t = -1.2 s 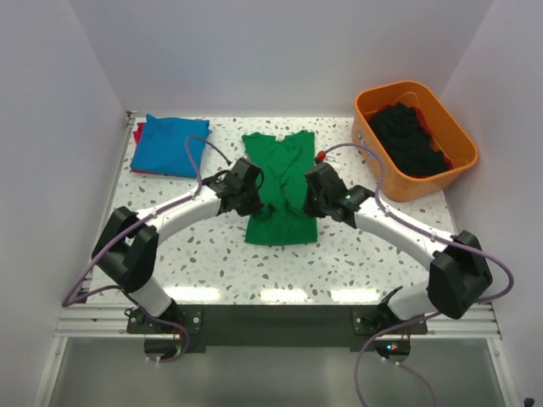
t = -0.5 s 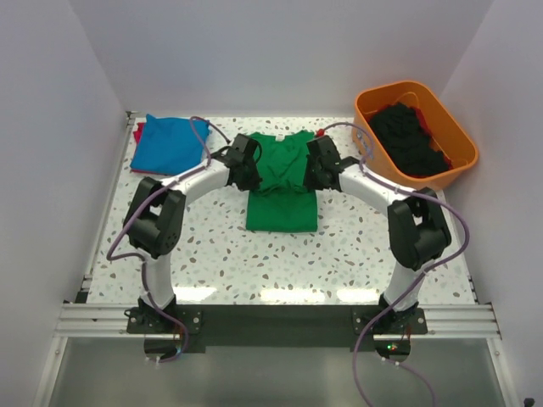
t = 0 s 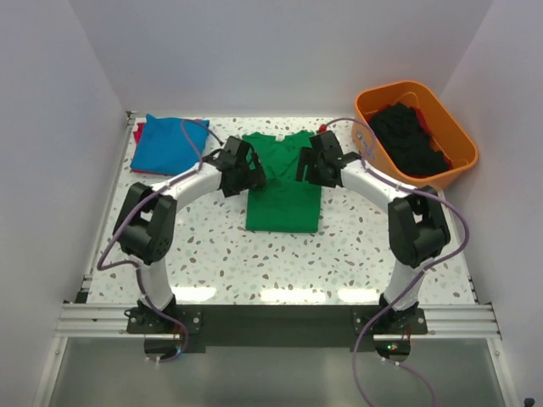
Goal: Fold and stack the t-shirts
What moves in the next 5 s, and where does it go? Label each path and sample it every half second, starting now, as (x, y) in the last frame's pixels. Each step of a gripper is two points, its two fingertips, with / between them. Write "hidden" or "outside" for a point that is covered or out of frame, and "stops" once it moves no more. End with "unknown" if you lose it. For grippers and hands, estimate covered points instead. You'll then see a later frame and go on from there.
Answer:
green t-shirt: (282, 182) (282, 182) (282, 182) (281, 188) (279, 186) (277, 183) (275, 179) (272, 174) (271, 173) (263, 172) (246, 169)
robot's left gripper: (239, 192)/(264, 183) (232, 217)/(257, 208) (248, 229)/(256, 226) (256, 232)/(256, 232) (257, 240)/(257, 240) (244, 193)/(244, 193) (245, 163)/(245, 163) (224, 158)/(246, 147) (225, 172)/(247, 163) (238, 176)/(252, 173) (241, 162)/(242, 162)
robot's right gripper: (298, 179)/(319, 182) (302, 210)/(327, 213) (307, 229)/(320, 231) (310, 234)/(312, 234) (322, 227)/(322, 227) (306, 182)/(307, 182) (308, 160)/(308, 160) (289, 146)/(305, 152) (288, 172)/(310, 173) (306, 206)/(331, 206) (316, 214)/(343, 213)

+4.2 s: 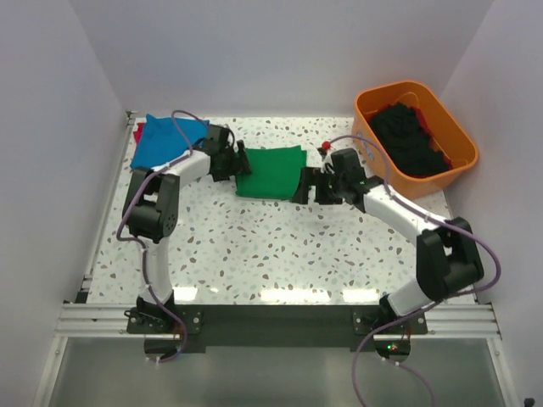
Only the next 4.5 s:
green t-shirt: (271, 173) (255, 171) (239, 168) (213, 157) (193, 142) (182, 139) (176, 140) stops
robot's left gripper: (230, 177)/(251, 171) (246, 172)/(250, 171) (221, 160)/(222, 160) (190, 125)/(191, 126) (171, 114)/(172, 114) (150, 114)/(151, 114) (150, 132)/(151, 132) (123, 141)/(150, 133) (179, 158)/(208, 150) (196, 211)/(225, 205)
robot's right gripper: (293, 200)/(316, 200) (312, 209)/(337, 209) (319, 216)/(346, 215) (322, 216)/(349, 216) (323, 217)/(350, 217) (324, 218)/(351, 217) (324, 218)/(351, 218) (325, 217)/(353, 217) (329, 213)/(357, 215) (332, 222)/(359, 226)

